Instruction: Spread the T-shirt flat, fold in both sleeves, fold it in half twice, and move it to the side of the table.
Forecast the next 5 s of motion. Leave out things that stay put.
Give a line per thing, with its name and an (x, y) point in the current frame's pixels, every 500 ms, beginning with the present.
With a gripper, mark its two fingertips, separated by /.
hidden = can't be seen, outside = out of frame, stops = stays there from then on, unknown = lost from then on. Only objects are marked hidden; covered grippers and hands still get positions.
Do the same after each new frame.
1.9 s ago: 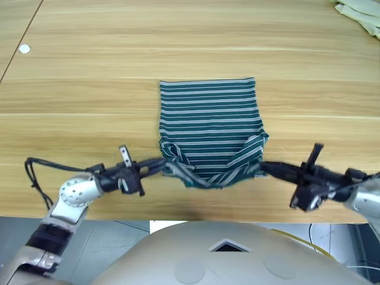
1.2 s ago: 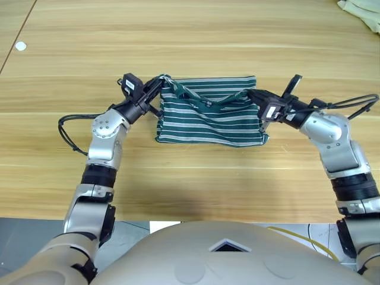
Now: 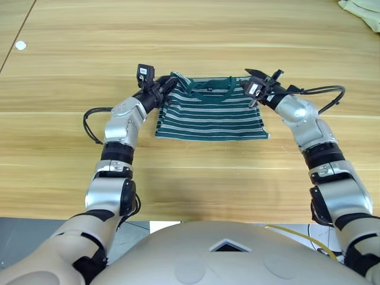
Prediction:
green striped T-shirt: (210, 109) (210, 109) (210, 109) (209, 115) (207, 121) (202, 129) (196, 130) (191, 127) (190, 134) (189, 138) (198, 139)
left gripper: (173, 76)/(178, 79) (101, 45)/(117, 35) (84, 21)/(106, 17) (94, 16)/(118, 17) (104, 11)/(130, 16) (146, 70)/(156, 83) (173, 109)/(172, 127) (167, 90)/(168, 107) (160, 64)/(166, 83) (163, 70)/(171, 90) (165, 79)/(172, 100)
right gripper: (245, 69)/(239, 82) (240, 97)/(231, 124) (235, 132)/(232, 162) (239, 125)/(237, 155) (243, 118)/(241, 147) (243, 103)/(233, 139) (244, 92)/(231, 127) (243, 92)/(235, 122) (237, 100)/(228, 133) (225, 109)/(218, 143) (231, 115)/(226, 145)

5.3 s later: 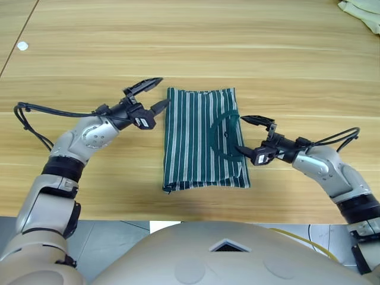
left gripper: (163, 78)/(170, 99) (164, 113)/(167, 141) (165, 148)/(164, 183) (163, 158)/(161, 191) (167, 161)/(166, 188) (170, 173)/(169, 186) (170, 180)/(170, 184) stops
right gripper: (240, 117)/(235, 146) (242, 137)/(241, 166) (245, 156)/(247, 185) (244, 160)/(246, 190) (239, 163)/(241, 188) (236, 173)/(236, 185) (235, 178)/(236, 181) (238, 180)/(238, 183) (242, 179)/(242, 185) (243, 171)/(245, 190) (241, 161)/(245, 190)

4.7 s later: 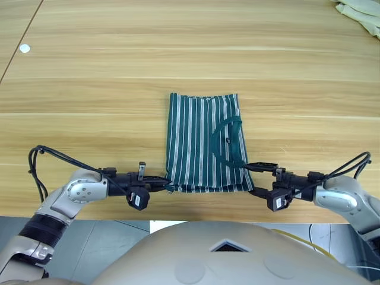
green striped T-shirt: (207, 144) (207, 144) (207, 144) (207, 144) (207, 147) (206, 156) (205, 159) (205, 137) (202, 129) (204, 120) (205, 111)
left gripper: (171, 181)/(170, 185) (171, 181)/(170, 185) (171, 181)/(170, 185) (171, 181)/(170, 185) (171, 185)/(170, 189) (171, 195)/(170, 199) (170, 182)/(170, 186) (167, 129)/(167, 133) (167, 110)/(169, 114) (156, 100)/(170, 103) (144, 90)/(171, 91)
right gripper: (243, 166)/(246, 190) (240, 157)/(245, 189) (241, 165)/(244, 185) (241, 173)/(243, 181) (242, 179)/(244, 182) (245, 185)/(246, 188) (246, 184)/(246, 187) (241, 131)/(242, 134) (237, 119)/(237, 122) (245, 96)/(240, 100) (253, 72)/(243, 78)

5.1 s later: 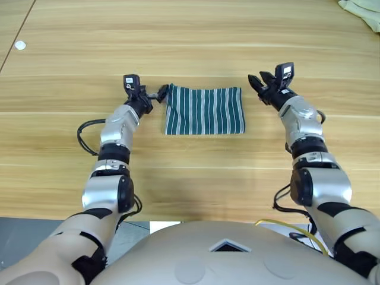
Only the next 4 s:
green striped T-shirt: (205, 111) (205, 111) (204, 107) (202, 106) (203, 104) (212, 101) (233, 102) (300, 114) (353, 123)
left gripper: (139, 87)/(167, 85) (145, 39)/(178, 74) (179, 89)/(183, 119) (174, 86)/(181, 115) (166, 80)/(177, 111) (142, 64)/(164, 102) (115, 55)/(145, 93) (80, 80)/(104, 84) (52, 100)/(72, 78)
right gripper: (259, 72)/(248, 75) (237, 51)/(214, 80) (201, 78)/(188, 109) (203, 78)/(190, 109) (207, 79)/(192, 109) (217, 79)/(197, 105) (240, 81)/(216, 101) (317, 85)/(290, 97) (379, 89)/(349, 94)

